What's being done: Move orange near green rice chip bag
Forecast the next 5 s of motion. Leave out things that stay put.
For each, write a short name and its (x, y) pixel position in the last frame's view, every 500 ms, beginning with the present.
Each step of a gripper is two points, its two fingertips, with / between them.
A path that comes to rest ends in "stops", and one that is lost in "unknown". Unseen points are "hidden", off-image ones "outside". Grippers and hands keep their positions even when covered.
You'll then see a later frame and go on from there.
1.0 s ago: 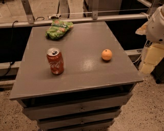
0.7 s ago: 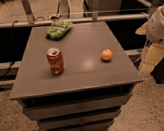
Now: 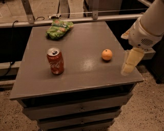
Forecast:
orange: (107, 55) (107, 55) (107, 55) (107, 54) (107, 51) (107, 48) (107, 46) (104, 44) (95, 37) (80, 30) (72, 30)
robot gripper: (124, 74)/(121, 37) (116, 71)/(116, 38) (108, 67)/(111, 39) (102, 63)/(107, 40) (101, 58)/(104, 41) (100, 52)/(102, 42) (100, 50)/(101, 42) (97, 47)/(98, 39) (88, 40)/(90, 33) (74, 32)/(76, 26) (66, 32)/(68, 25)

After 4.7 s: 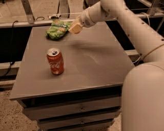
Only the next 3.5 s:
orange: (76, 29) (70, 30) (67, 31) (67, 32) (68, 34) stops
robot gripper: (69, 31)/(72, 25) (64, 32)/(66, 26) (61, 33)/(64, 26) (60, 35)/(64, 26) (59, 39)/(66, 23) (70, 38)/(77, 19) (81, 36)/(88, 16) (88, 35)/(96, 13)

